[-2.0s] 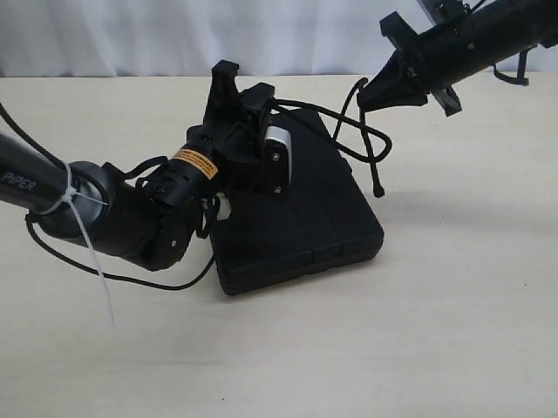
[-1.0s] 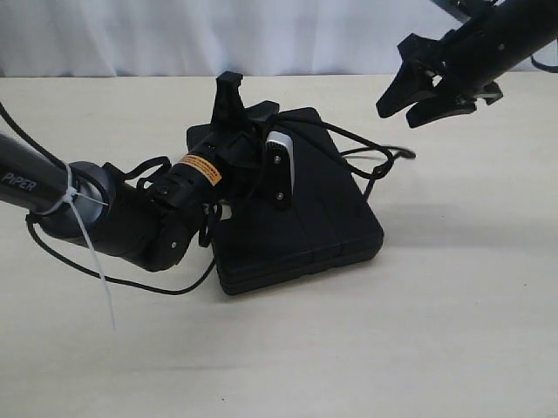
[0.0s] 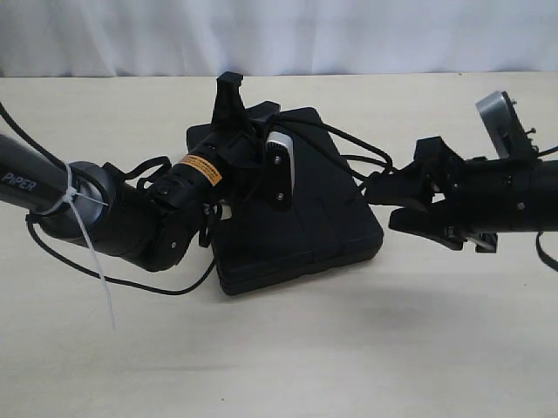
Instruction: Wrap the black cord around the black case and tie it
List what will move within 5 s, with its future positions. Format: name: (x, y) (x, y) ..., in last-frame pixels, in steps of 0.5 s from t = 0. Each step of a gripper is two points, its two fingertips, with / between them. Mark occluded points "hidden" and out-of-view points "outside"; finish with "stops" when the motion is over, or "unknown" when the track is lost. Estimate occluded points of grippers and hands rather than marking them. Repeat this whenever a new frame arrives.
black plastic case: (282, 199) (282, 199) (282, 199) (282, 199) (282, 199) (282, 199) (282, 199) (281, 199) (281, 199) (225, 186) (182, 181)
black cord: (332, 154) (330, 156) (330, 155) (327, 155) (331, 155) (344, 146) (345, 148) (346, 150) (347, 150) (326, 144) (310, 156)
robot's left gripper: (276, 112)/(276, 116) (276, 113)/(276, 117) (276, 124)/(276, 128) (276, 130)/(276, 134) (275, 106)/(291, 156) (219, 147)/(254, 174) (179, 198)/(219, 201) (176, 210)/(217, 207) (203, 216)/(222, 210) (162, 191)/(175, 187) (103, 144)/(117, 138)
robot's right gripper: (366, 192)/(389, 220) (325, 189)/(335, 205) (319, 181)/(320, 183) (338, 132)/(340, 134) (365, 93)/(367, 94) (433, 33)/(436, 34) (450, 64)/(454, 63) (451, 67)/(454, 66) (466, 55)/(470, 54) (492, 53)/(496, 52) outside

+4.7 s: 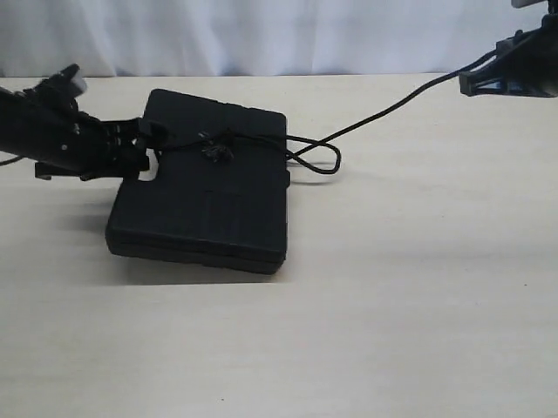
black plastic case: (203, 181) (168, 181) (150, 180) (150, 180) (159, 186) (198, 209) (234, 224) (234, 224) (234, 224) (211, 210) (193, 206)
black cord: (318, 142) (305, 165) (298, 178) (298, 178) (309, 174) (344, 179) (360, 206) (360, 206) (360, 206) (352, 190) (345, 180)
robot's left gripper: (140, 170)/(153, 164) (87, 148)/(102, 142) (87, 148)/(101, 142) (86, 150)/(101, 143) (85, 150)/(99, 144) (47, 144)/(47, 144) (52, 146)/(52, 146) (157, 148)/(164, 149) (168, 186)/(198, 192) (157, 179)/(168, 178) (135, 199)/(146, 198)
robot's right gripper: (501, 52)/(505, 51) (548, 123)/(552, 123) (358, 176)/(371, 165) (322, 197)/(329, 180) (332, 181)/(334, 178) (453, 190)/(456, 187) (451, 189)/(454, 187) (450, 189)/(453, 187) (449, 191)/(452, 188) (445, 190)/(448, 188) (433, 186)/(436, 184)

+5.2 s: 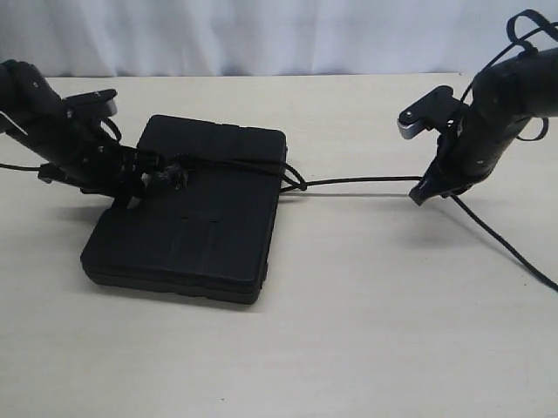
robot's left gripper: (133, 195)/(147, 194) (122, 102)/(124, 102) (21, 54)/(21, 54) outside outside outside outside outside outside outside outside
robot's right gripper: (435, 192)/(445, 185) (477, 166)/(481, 165) (544, 111)/(548, 110) outside outside outside outside stops

